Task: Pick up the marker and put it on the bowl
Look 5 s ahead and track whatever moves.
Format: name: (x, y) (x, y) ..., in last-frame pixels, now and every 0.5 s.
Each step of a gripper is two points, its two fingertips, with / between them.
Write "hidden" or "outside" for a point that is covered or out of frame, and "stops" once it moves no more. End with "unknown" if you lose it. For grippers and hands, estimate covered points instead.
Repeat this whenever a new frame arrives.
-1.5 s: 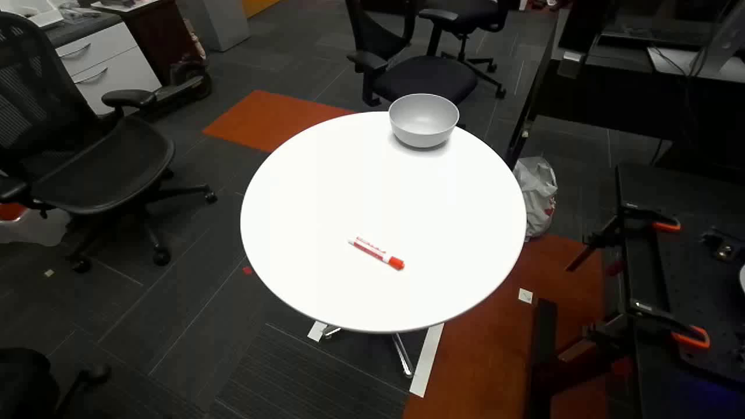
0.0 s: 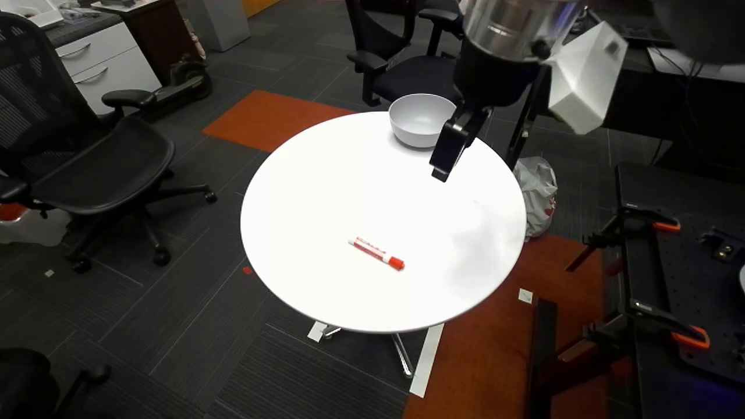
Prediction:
red and white marker: (377, 254) (377, 254) (377, 254) (377, 254) (377, 254) (377, 253) (377, 241) (389, 161) (413, 90) (426, 73) (434, 74)
gripper: (464, 137)/(439, 175) (430, 177)/(405, 211) (406, 198)/(378, 233) (392, 207)/(365, 241) (388, 218)/(361, 251) (379, 233)/(362, 253) (371, 235)/(365, 242) (376, 156)/(369, 161) (408, 73)/(399, 76) (428, 51)/(420, 53) (434, 64)/(426, 65)

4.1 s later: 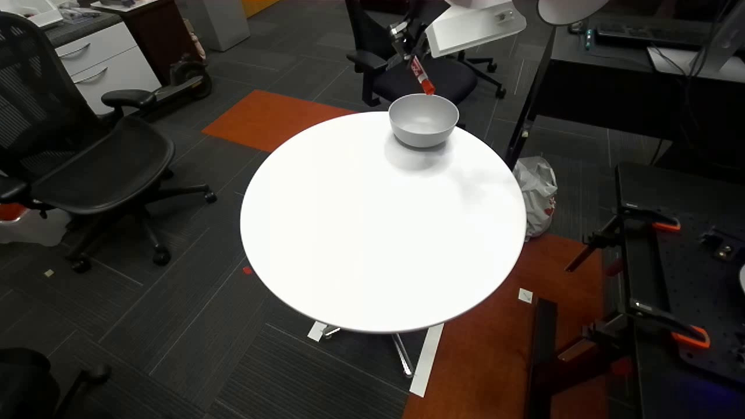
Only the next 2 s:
red and white marker: (420, 72) (428, 73) (436, 74) (430, 93) (421, 130)
gripper: (414, 60)/(406, 63) (431, 53)/(422, 55) (434, 66)/(426, 68) (429, 84)/(421, 85) (426, 88)/(408, 89)

